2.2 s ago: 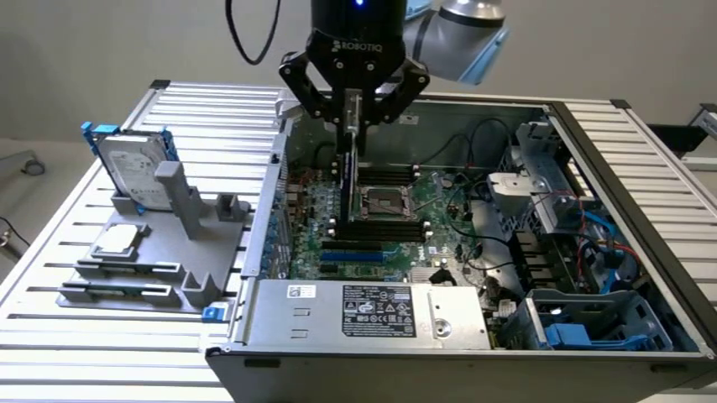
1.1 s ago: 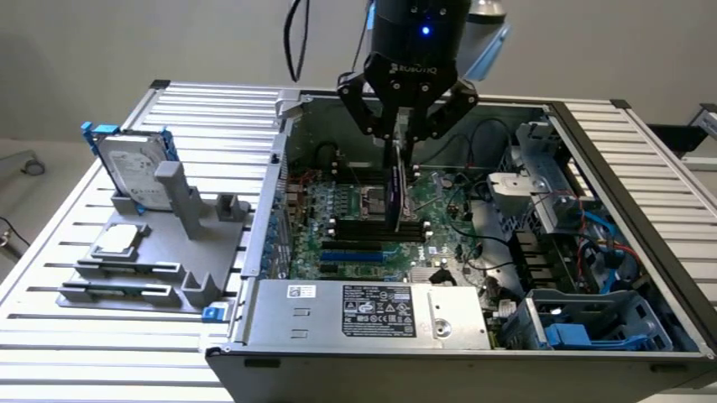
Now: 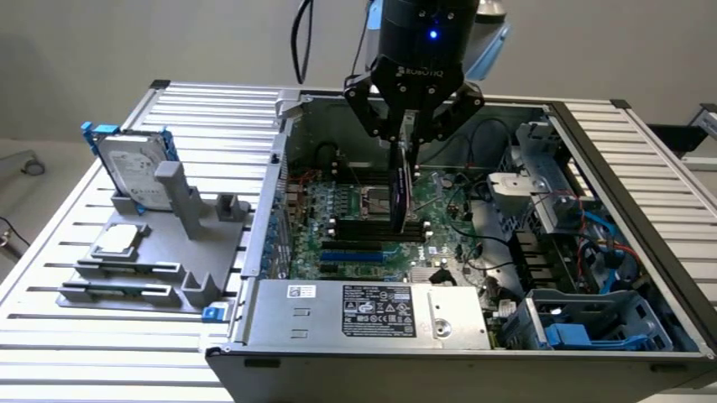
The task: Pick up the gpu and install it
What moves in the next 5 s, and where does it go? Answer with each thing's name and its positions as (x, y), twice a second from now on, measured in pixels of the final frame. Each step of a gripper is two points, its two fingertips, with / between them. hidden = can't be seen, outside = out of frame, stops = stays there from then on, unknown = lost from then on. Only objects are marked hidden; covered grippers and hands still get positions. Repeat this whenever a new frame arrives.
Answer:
gripper: (405, 163)/(391, 163) (405, 163)/(391, 163) (405, 163)/(391, 163) (406, 165)/(392, 164) (406, 167)/(392, 168) (406, 170)/(392, 171) (405, 172)/(393, 174) stops

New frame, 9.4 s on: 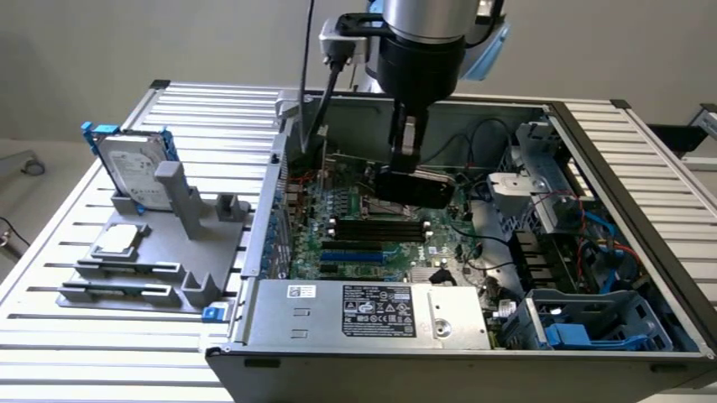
graphics card: (388, 181) (385, 182) (383, 183) (380, 184) (378, 185) (376, 187) (375, 189) (374, 191) (372, 196) (370, 200) (368, 204)
gripper: (396, 171)/(396, 180) (395, 171)/(396, 181) (393, 172)/(394, 182) (387, 173)/(389, 183) (386, 174)/(388, 184) (384, 177)/(386, 187) (382, 179)/(384, 189) (382, 180)/(383, 189) (381, 184)/(383, 194) (380, 191)/(381, 201) (377, 194)/(379, 204)

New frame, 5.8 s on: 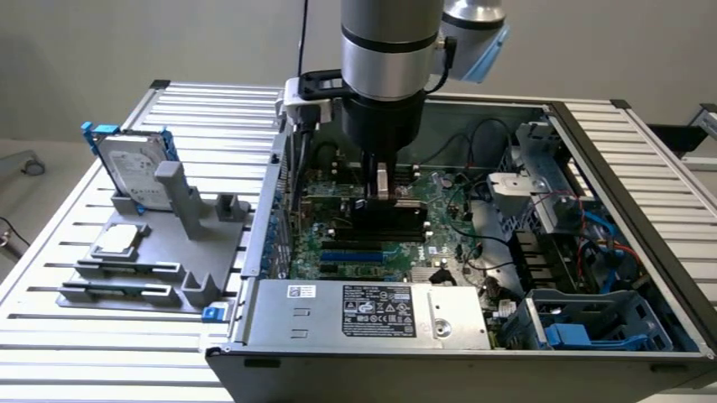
graphics card: (363, 212) (361, 215) (360, 221) (358, 226) (354, 230) (355, 232) (358, 233) stops
gripper: (371, 202)/(372, 212) (370, 207)/(371, 217) (369, 211)/(370, 221) (368, 215)/(369, 225) (364, 218)/(365, 228) (358, 221)/(359, 231) (359, 224)/(360, 234) (365, 224)/(366, 234) stops

